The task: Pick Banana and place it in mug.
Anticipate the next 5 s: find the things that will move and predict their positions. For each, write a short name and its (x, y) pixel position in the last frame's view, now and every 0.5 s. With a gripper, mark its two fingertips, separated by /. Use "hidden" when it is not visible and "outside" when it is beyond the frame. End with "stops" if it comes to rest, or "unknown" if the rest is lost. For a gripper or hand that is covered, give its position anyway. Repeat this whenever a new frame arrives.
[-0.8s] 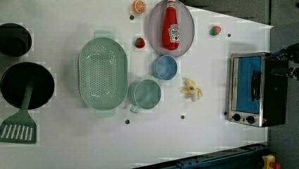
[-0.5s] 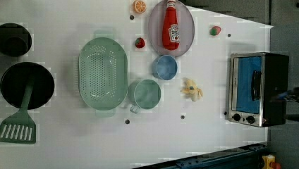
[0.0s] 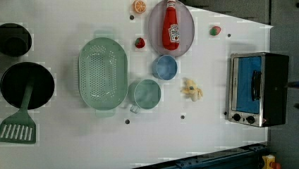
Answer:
yellow plush banana: (192, 90) (192, 90) (192, 90) (192, 90) (191, 88) (201, 86) (227, 86) (242, 87) (216, 97) (168, 103) (154, 89)
black robot gripper: (285, 85)/(296, 106) (221, 91)/(235, 103) (199, 93)/(214, 97) (191, 92)/(190, 94) (189, 93)/(186, 94) (198, 93)/(196, 94) (222, 95)/(220, 95) (236, 98)/(235, 98) (210, 107)/(207, 108) (164, 114)/(161, 115) (150, 98)/(148, 99)

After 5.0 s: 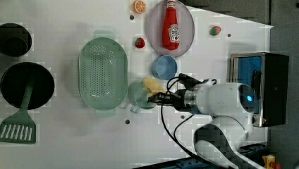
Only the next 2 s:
yellow plush banana: (154, 89) (152, 95) (151, 98) stops
green mug: (145, 95) (148, 98) stops
black robot gripper: (150, 99)/(148, 99) (150, 96)/(152, 95) (170, 90)/(174, 89) (248, 97)/(250, 94) outside

